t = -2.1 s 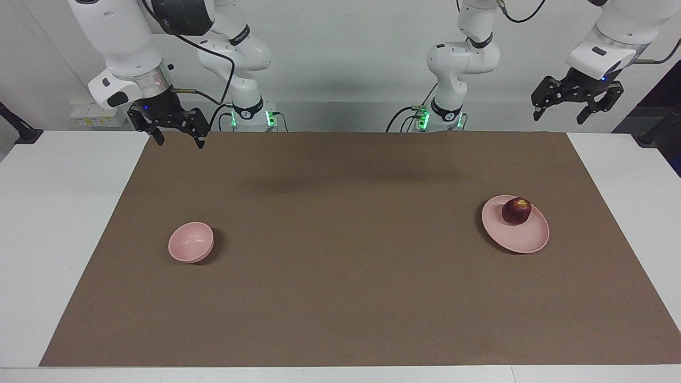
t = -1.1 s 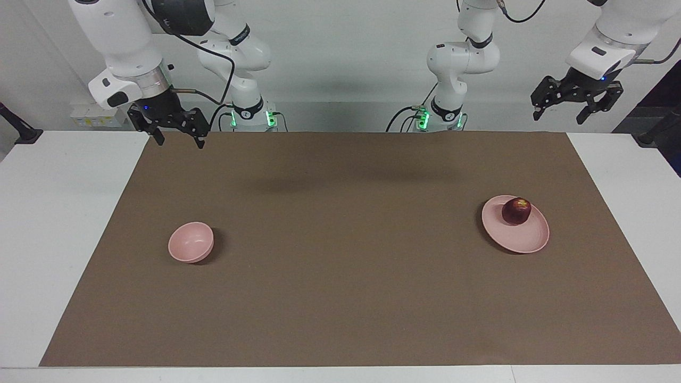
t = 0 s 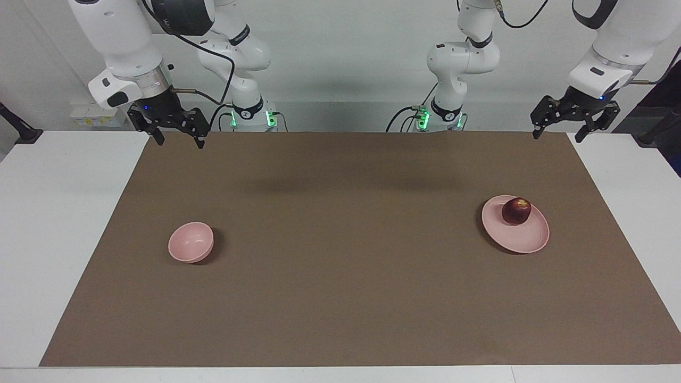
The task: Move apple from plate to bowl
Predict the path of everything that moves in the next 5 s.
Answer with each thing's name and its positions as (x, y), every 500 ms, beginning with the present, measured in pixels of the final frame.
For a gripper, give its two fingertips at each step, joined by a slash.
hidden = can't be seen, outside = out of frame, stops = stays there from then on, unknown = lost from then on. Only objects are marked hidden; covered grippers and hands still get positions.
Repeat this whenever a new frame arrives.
dark red apple: (516, 211) (516, 211) (516, 211) (516, 211) (516, 211) (516, 211) (517, 211) (517, 209) (478, 194) (427, 184) (390, 172)
robot's left gripper: (538, 137)/(577, 140) (538, 176)/(573, 177) (515, 192)/(545, 195) (505, 202)/(534, 205) (503, 205)/(532, 207) (504, 215)/(533, 218) (504, 214)/(529, 217) (507, 210)/(533, 214) (464, 193)/(486, 202) (411, 179)/(427, 192) (380, 164)/(391, 179)
robot's right gripper: (163, 142)/(201, 145) (163, 142)/(201, 145) (163, 142)/(201, 145) (163, 142)/(201, 145) (163, 142)/(201, 145) (163, 142)/(201, 145) (162, 142)/(199, 145) (153, 141)/(189, 146) (173, 145)/(208, 149) (249, 170)/(272, 179) (308, 182)/(319, 197)

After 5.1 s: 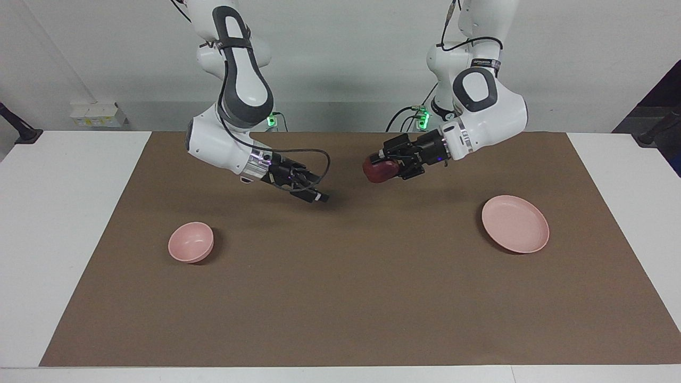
dark red apple: (380, 168) (363, 168) (358, 168) (356, 167) (355, 165) (352, 166) (325, 175) (273, 193) (222, 210) (195, 220) (187, 237)
robot's left gripper: (372, 162)/(383, 177) (354, 163)/(365, 177) (349, 163)/(360, 177) (345, 161)/(357, 176) (345, 161)/(357, 176) (345, 158)/(360, 174) (351, 160)/(367, 176) (383, 180)/(404, 193) (453, 197)/(482, 204) (505, 185)/(540, 189) (530, 128)/(570, 133)
robot's right gripper: (319, 181)/(327, 198) (349, 175)/(350, 195) (354, 169)/(354, 190) (356, 164)/(357, 183) (357, 165)/(358, 182) (355, 165)/(357, 181) (332, 176)/(335, 191) (263, 197)/(266, 212) (214, 212)/(222, 227) (181, 219)/(193, 232) (176, 235)/(190, 249)

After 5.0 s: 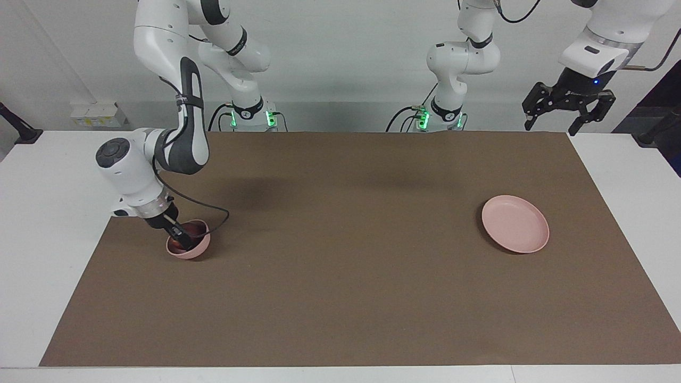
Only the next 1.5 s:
robot's right gripper: (176, 235)/(190, 249) (164, 228)/(185, 243) (156, 209)/(185, 215) (149, 164)/(183, 168)

